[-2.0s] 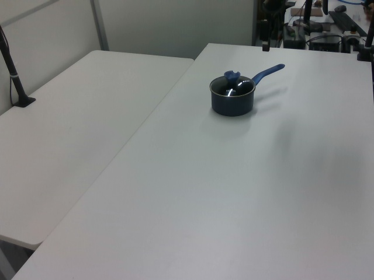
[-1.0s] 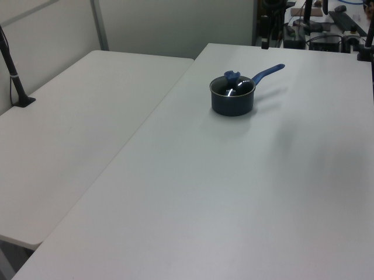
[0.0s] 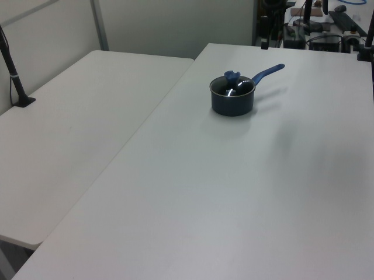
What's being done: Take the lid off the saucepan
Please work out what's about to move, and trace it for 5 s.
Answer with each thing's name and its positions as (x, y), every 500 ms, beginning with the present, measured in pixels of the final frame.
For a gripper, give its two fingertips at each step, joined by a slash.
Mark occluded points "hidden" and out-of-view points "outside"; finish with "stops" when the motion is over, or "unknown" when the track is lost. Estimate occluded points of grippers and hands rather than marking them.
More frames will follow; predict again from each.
gripper: (274, 41)/(265, 50) (276, 36)/(266, 44) (282, 36)/(273, 45) (287, 39)/(277, 50) (288, 40)/(277, 51) (276, 31)/(263, 40) (256, 41)/(243, 50) (247, 55)/(229, 62) (244, 61)/(230, 71) (243, 60)/(230, 71) (240, 70)/(228, 82)

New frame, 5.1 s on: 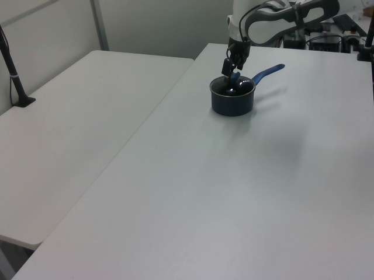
glass lid with blue knob: (233, 85) (233, 85) (233, 85) (233, 85) (233, 85) (233, 85) (232, 86) (232, 86) (233, 77) (238, 74) (243, 93)
gripper: (239, 70)/(227, 82) (237, 75)/(226, 86) (233, 71)/(225, 80) (233, 71)/(225, 80) (233, 71)/(225, 80) (232, 71)/(225, 81) (232, 74)/(226, 82) (232, 73)/(226, 82) (233, 63)/(227, 71) (237, 60)/(231, 68) (240, 80)/(235, 89)

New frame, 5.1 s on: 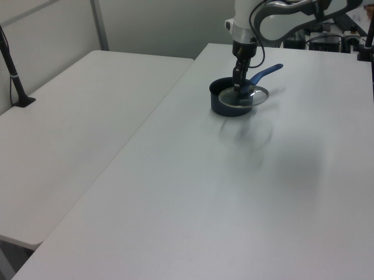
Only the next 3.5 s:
glass lid with blue knob: (244, 96) (254, 107) (255, 118) (252, 128) (251, 135) stops
gripper: (242, 82)/(237, 91) (252, 95)/(248, 104) (251, 106)/(247, 116) (248, 117)/(245, 127) (249, 121)/(245, 131) (248, 122)/(245, 133) (251, 111)/(244, 128) (270, 66)/(261, 80)

